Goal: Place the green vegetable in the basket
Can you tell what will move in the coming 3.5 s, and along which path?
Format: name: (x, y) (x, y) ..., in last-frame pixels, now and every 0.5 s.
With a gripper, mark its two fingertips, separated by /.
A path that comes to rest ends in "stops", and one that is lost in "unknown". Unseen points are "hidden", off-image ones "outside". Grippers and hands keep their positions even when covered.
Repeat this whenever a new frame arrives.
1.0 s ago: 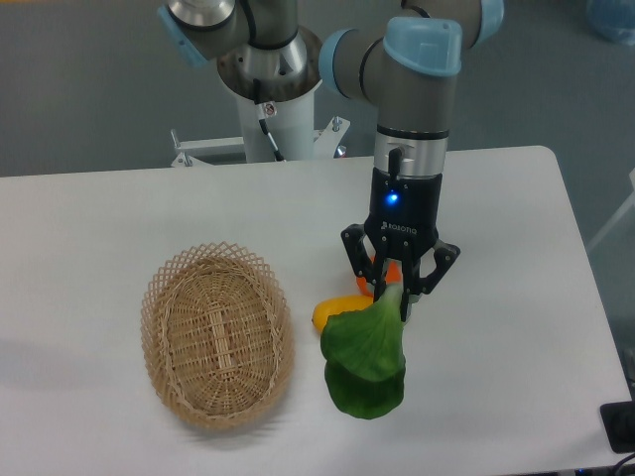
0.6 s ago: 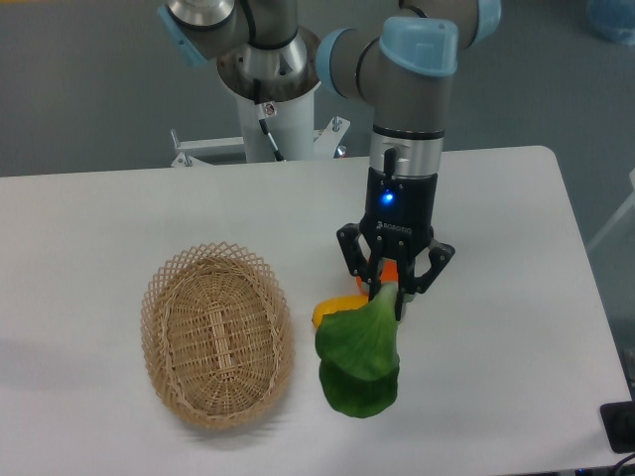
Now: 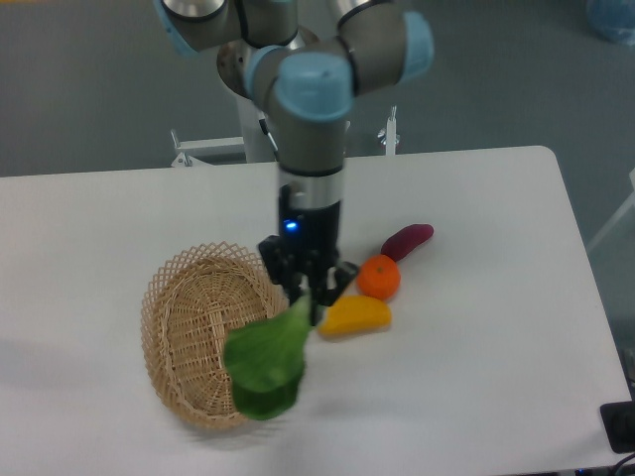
green leafy bok choy: (269, 356) (198, 351) (192, 342) (192, 345) (199, 347) stops
gripper: (317, 322)/(295, 313) (246, 318)/(230, 306) (238, 308)/(224, 296) (238, 312)/(225, 300) (247, 320)/(214, 290) (293, 327)/(252, 301) (422, 302)/(370, 273) (515, 258)/(463, 223)

